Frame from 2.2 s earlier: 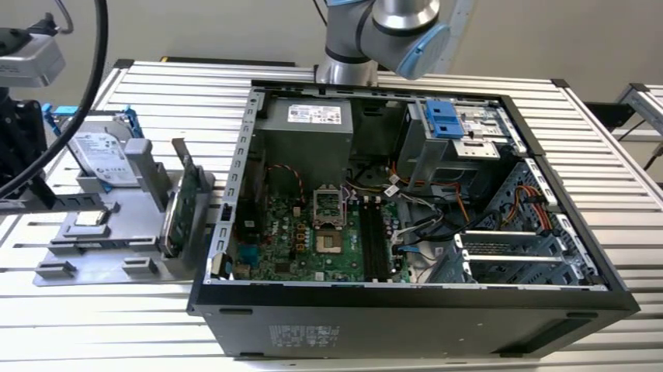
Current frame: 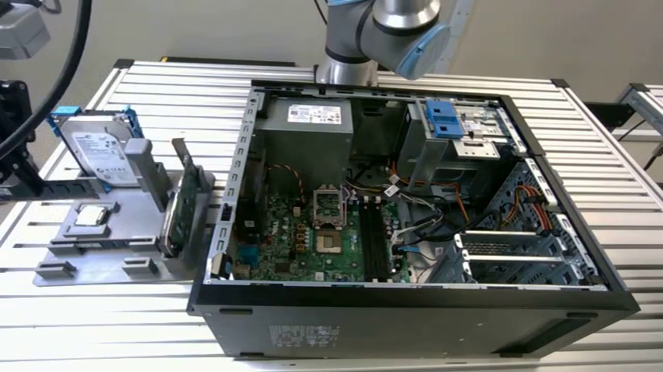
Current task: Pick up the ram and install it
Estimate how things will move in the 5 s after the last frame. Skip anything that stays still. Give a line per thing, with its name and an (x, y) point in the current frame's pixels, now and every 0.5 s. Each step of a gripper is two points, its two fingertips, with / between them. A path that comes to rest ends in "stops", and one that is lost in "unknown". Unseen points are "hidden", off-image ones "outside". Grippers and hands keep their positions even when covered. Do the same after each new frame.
blue RAM module: (35, 190) (32, 187) (29, 184) (26, 181) (21, 178) (18, 175) (16, 173) (14, 171) (10, 168) (7, 166) (4, 165)
gripper: (30, 196)/(30, 196) (27, 193)/(27, 193) (24, 190)/(24, 190) (22, 187)/(22, 187) (19, 184)/(19, 184) (16, 181)/(16, 181) (14, 179)/(14, 179) (12, 177)/(12, 177) (9, 174)/(9, 174) (7, 172)/(7, 172) (5, 170)/(5, 170)

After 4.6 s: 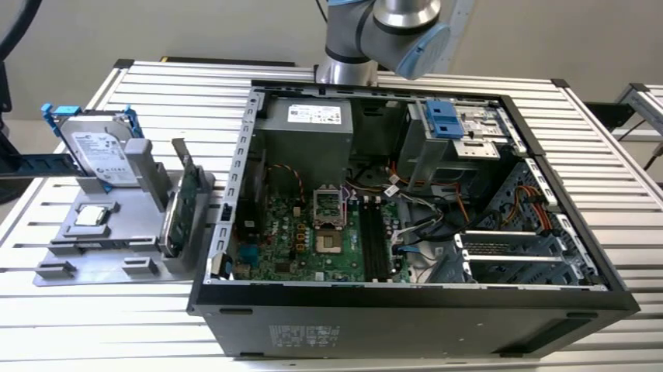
blue RAM module: (6, 165) (4, 165) (3, 164) (7, 164) (15, 164) (22, 164) (29, 164) (36, 165) (42, 165) (49, 165) (56, 166)
gripper: (7, 171)/(7, 171) (5, 170)/(5, 170) (5, 170)/(5, 170) (10, 170)/(10, 170) (19, 170)/(19, 170) (27, 170)/(27, 170) (35, 170)/(35, 170) (42, 170)/(42, 170) (49, 170)/(49, 170) (57, 170)/(57, 170) (64, 170)/(64, 170)

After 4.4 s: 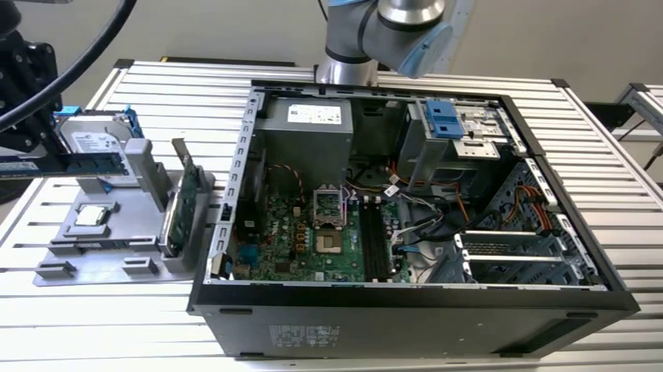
blue RAM module: (48, 165) (55, 166) (62, 166) (69, 166) (76, 166) (84, 166) (92, 166) (101, 166) (109, 166) (116, 166) (123, 166)
gripper: (55, 170)/(55, 170) (63, 170)/(63, 170) (70, 170)/(70, 170) (78, 170)/(78, 170) (86, 170)/(86, 170) (94, 170)/(94, 170) (102, 170)/(102, 170) (110, 170)/(110, 170) (118, 170)/(118, 170) (126, 170)/(126, 170) (134, 170)/(134, 170)

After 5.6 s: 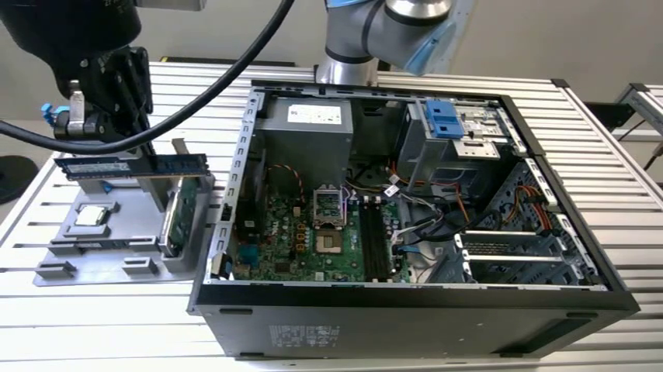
blue RAM module: (133, 166) (140, 166) (147, 166) (153, 166) (159, 166) (165, 166) (171, 166) (178, 167) (184, 167) (190, 167) (198, 167)
gripper: (144, 170)/(144, 170) (152, 170)/(152, 170) (159, 170)/(159, 170) (165, 170)/(165, 170) (172, 170)/(172, 170) (178, 170)/(178, 170) (184, 170)/(184, 170) (190, 170)/(190, 170) (196, 170)/(196, 170) (202, 170)/(202, 170) (209, 170)/(209, 170)

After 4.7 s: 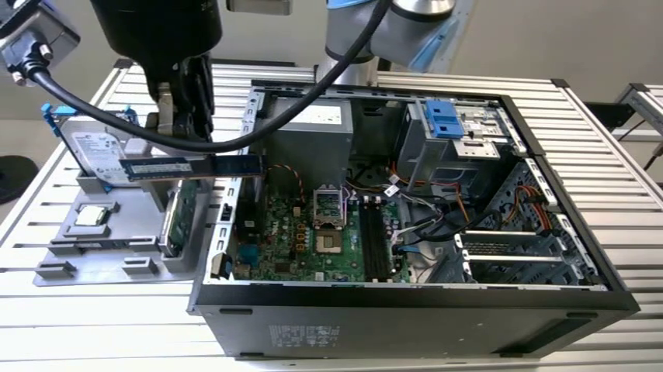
blue RAM module: (193, 167) (201, 167) (210, 167) (223, 167) (235, 167) (248, 167) (256, 167) (264, 166) (271, 166) (274, 166) (279, 166)
gripper: (205, 170)/(205, 170) (212, 170)/(212, 170) (222, 170)/(222, 170) (233, 170)/(233, 170) (246, 170)/(246, 170) (257, 169)/(257, 169) (265, 169)/(265, 169) (275, 169)/(275, 169) (281, 169)/(281, 169) (282, 169)/(282, 169) (289, 169)/(289, 169)

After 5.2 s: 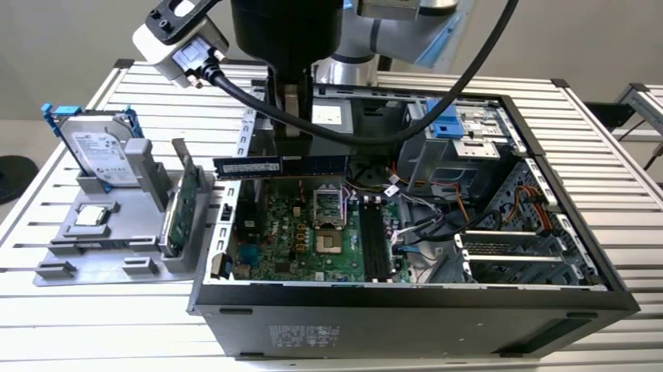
blue RAM module: (282, 166) (288, 166) (295, 166) (301, 166) (308, 166) (314, 166) (321, 166) (328, 166) (335, 166) (341, 166) (346, 167)
gripper: (292, 169)/(292, 169) (299, 169)/(299, 169) (306, 169)/(306, 169) (312, 169)/(312, 169) (318, 169)/(318, 169) (325, 169)/(325, 169) (331, 169)/(331, 169) (337, 169)/(337, 169) (343, 169)/(343, 169) (349, 169)/(349, 169) (355, 169)/(355, 169)

